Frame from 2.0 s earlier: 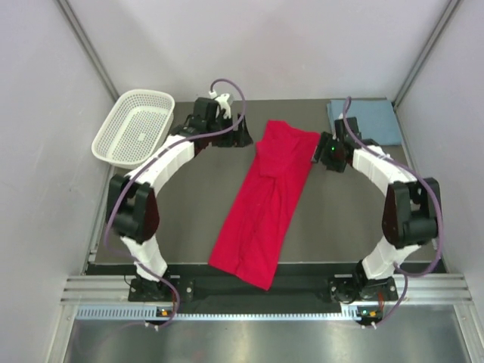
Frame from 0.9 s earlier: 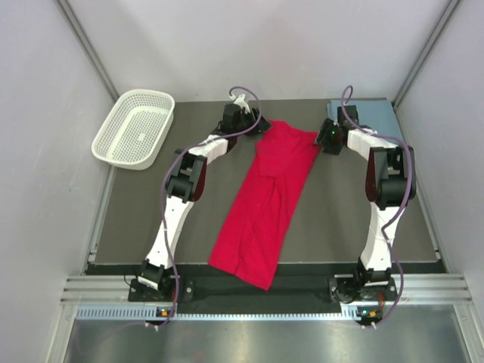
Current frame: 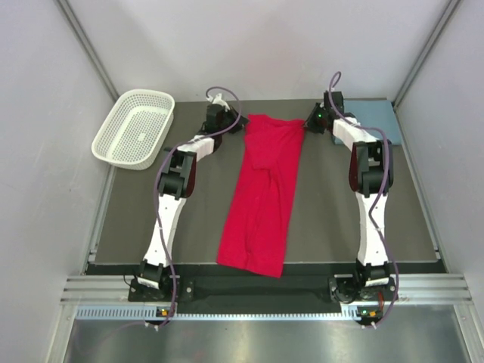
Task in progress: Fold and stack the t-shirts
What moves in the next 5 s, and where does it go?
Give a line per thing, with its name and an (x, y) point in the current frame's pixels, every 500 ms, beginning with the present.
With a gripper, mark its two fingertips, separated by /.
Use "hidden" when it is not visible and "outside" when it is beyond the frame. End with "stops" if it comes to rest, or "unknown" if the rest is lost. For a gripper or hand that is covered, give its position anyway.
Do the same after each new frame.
robot's left gripper: (248, 121)/(248, 121) (234, 113)/(244, 110) (226, 123)/(236, 121) (218, 159)/(229, 156) (218, 190)/(227, 187) (221, 159)/(231, 152) (232, 148)/(238, 142) (236, 139)/(241, 135) (234, 136)/(238, 133) (237, 135)/(237, 135) (247, 136)/(247, 136)
robot's right gripper: (301, 127)/(302, 128) (289, 111)/(299, 116) (277, 118)/(284, 120) (281, 123)/(294, 126) (281, 124)/(288, 125) (266, 131)/(276, 131) (284, 139)/(295, 140) (290, 143)/(300, 144) (296, 147)/(306, 148) (298, 150)/(308, 151) (299, 156)/(309, 157)

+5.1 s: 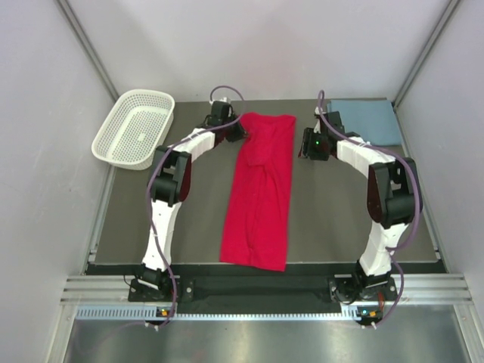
robot's left gripper: (247, 135)/(247, 135) (244, 127)/(244, 127) (266, 133)/(266, 133) (266, 141)/(275, 138) (228, 116)/(236, 113) (238, 125)/(243, 122) (238, 121)/(238, 121) (226, 113)/(237, 108) (209, 146)/(221, 141) (214, 226)/(227, 222) (213, 246)/(222, 242)
robot's right gripper: (300, 156)/(310, 157) (301, 154)/(311, 156) (302, 158)/(312, 160) (305, 157)/(315, 159) (307, 157)/(317, 159) (309, 161)/(319, 163) (309, 161)/(319, 163) (306, 163)/(318, 166) (282, 202)/(298, 202) (280, 255)/(294, 254) (284, 258)/(294, 261)

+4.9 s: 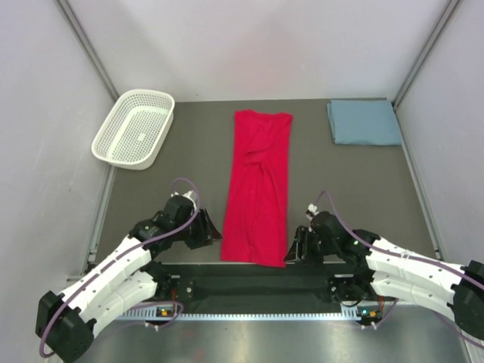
red t-shirt: (258, 190) (258, 190) (258, 190) (258, 190) (258, 190) (258, 190) (258, 191) (259, 173) (260, 165) stops
robot's left gripper: (212, 242)/(222, 238) (213, 258)/(223, 254) (215, 260)/(224, 256) (222, 257)/(224, 256) (223, 257)/(223, 257) (223, 257)/(223, 257) (222, 255)/(222, 255) (227, 210)/(227, 210) (240, 175)/(240, 175) (237, 166)/(237, 166) (236, 166)/(236, 166)
robot's right gripper: (284, 259)/(294, 262) (283, 258)/(292, 261) (282, 260)/(292, 263) (279, 261)/(289, 264) (280, 263)/(285, 265) (279, 264)/(279, 264) (284, 263)/(284, 263) (287, 218)/(287, 218) (285, 186)/(285, 186) (286, 173)/(286, 174) (287, 172)/(287, 172)

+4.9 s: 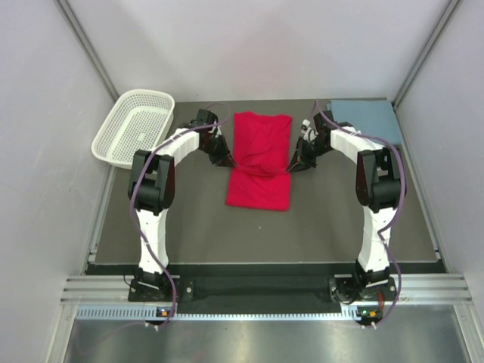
robot's left gripper: (236, 166)/(236, 166) (235, 166)/(235, 166) (232, 166)/(234, 165) (227, 149)/(232, 146) (257, 175)/(257, 175) (253, 158)/(253, 158) (249, 153)/(252, 150) (252, 172)/(253, 171) (247, 171)/(249, 169) (244, 203)/(244, 202) (238, 188)/(240, 186)
robot's right gripper: (287, 172)/(287, 172) (285, 170)/(285, 170) (286, 170)/(286, 171) (294, 155)/(303, 158) (270, 178)/(271, 179) (265, 170)/(265, 170) (274, 155)/(274, 155) (264, 199)/(265, 199) (272, 204)/(272, 204) (272, 206)/(272, 206) (276, 191)/(277, 191)

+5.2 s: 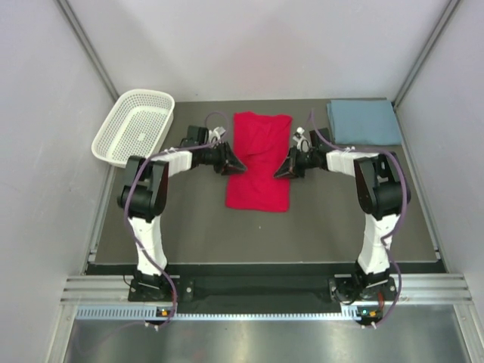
robot's left gripper: (244, 171)/(246, 169) (249, 165)/(250, 163) (254, 154)/(255, 152) (240, 157)/(243, 154) (219, 181)/(229, 176) (216, 212)/(226, 204) (222, 205)/(230, 196) (226, 203)/(230, 199) stops
robot's right gripper: (274, 177)/(274, 177) (276, 166)/(276, 166) (278, 157)/(278, 157) (285, 162)/(285, 162) (293, 180)/(305, 182) (286, 211)/(296, 215) (284, 206)/(293, 212) (282, 207)/(292, 214) (282, 207)/(290, 213) (281, 206)/(285, 209) (283, 206)/(283, 206)

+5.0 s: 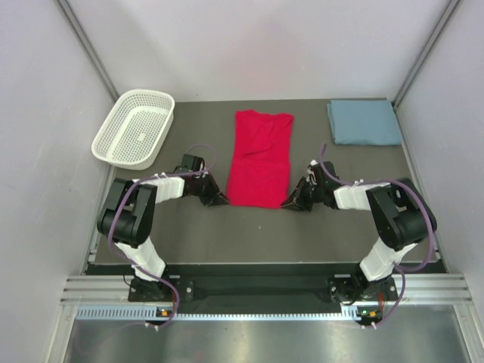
red t-shirt: (261, 160) (258, 171) (257, 179) (259, 183) (261, 188) (261, 178) (261, 169) (262, 165) (262, 163) stops
robot's left gripper: (230, 202)/(230, 202) (231, 222)/(231, 222) (231, 228)/(231, 228) (231, 227)/(231, 227) (230, 230)/(230, 230) (228, 181)/(228, 181) (240, 147)/(240, 147) (238, 137)/(238, 137) (238, 137)/(238, 137) (231, 132)/(235, 128) (253, 138)/(253, 137)
robot's right gripper: (283, 206)/(283, 206) (290, 222)/(290, 223) (286, 222)/(293, 226) (287, 223)/(287, 223) (291, 239)/(291, 239) (289, 190)/(289, 190) (286, 160)/(286, 160) (286, 146)/(286, 146) (288, 145)/(289, 145) (293, 130)/(299, 134) (269, 142)/(269, 143)

